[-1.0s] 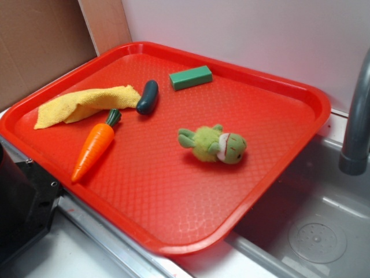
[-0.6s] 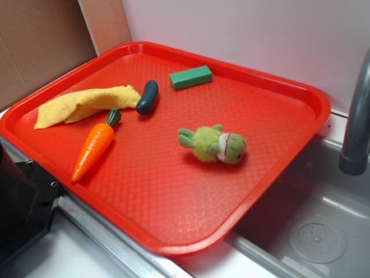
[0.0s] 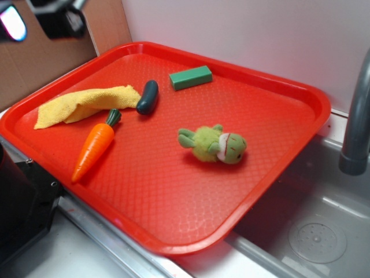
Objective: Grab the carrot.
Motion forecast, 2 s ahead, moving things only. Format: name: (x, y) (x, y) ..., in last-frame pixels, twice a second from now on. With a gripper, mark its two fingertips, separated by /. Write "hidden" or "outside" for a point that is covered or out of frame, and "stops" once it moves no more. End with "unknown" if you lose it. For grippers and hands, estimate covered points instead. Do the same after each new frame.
orange toy carrot: (96, 145) (97, 145) (99, 147) (102, 134) (105, 109)
robot's right gripper: (25, 40)/(71, 38) (64, 98)/(108, 99) (83, 142)/(124, 148) (104, 154)/(132, 157) (106, 131)/(134, 137)

